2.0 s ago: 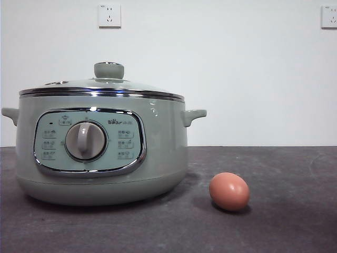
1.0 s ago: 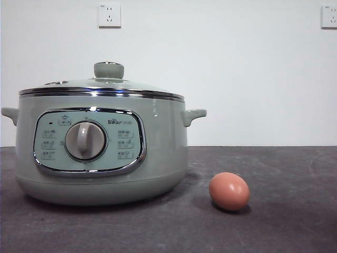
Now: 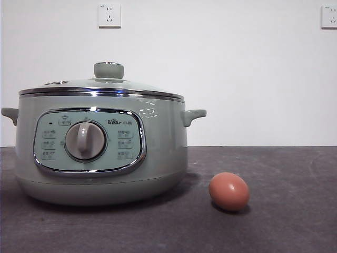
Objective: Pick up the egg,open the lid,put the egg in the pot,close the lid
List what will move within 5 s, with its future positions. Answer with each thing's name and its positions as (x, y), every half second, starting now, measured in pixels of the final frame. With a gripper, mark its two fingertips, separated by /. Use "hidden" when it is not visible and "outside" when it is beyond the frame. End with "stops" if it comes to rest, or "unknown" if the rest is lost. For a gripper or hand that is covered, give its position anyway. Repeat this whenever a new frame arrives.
brown egg: (229, 192) (229, 192) (229, 192) (229, 192) (239, 172) (265, 123) (300, 66) (321, 42) (315, 39) (235, 27) (139, 60)
left gripper: outside outside outside outside outside outside (70, 35)/(96, 23) (99, 70)/(126, 63) (99, 72)/(125, 68) outside outside
right gripper: outside outside (295, 29)/(300, 33) (216, 99)/(258, 112) (214, 147)/(258, 148) (240, 119)/(282, 116) (274, 74)/(316, 69) (295, 52)/(335, 47) (289, 48)/(330, 46) (212, 29)/(244, 41) (121, 62)/(148, 70)

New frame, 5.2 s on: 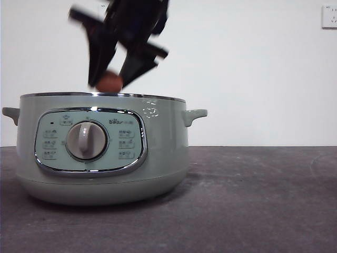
glass pot lid with knob: hidden hidden hidden hidden (88, 5) (102, 37) (104, 62) (105, 77) (103, 85) stops
left gripper: outside outside outside outside outside (103, 36)/(128, 35) (104, 46)/(129, 45) (104, 63)/(130, 60) (101, 79)/(127, 76) (93, 61)/(122, 56) (81, 31)/(117, 20)
right gripper: (92, 86)/(119, 89) (94, 140)/(121, 141) (100, 126)/(136, 127) (134, 67)/(168, 68) outside outside outside outside outside outside outside

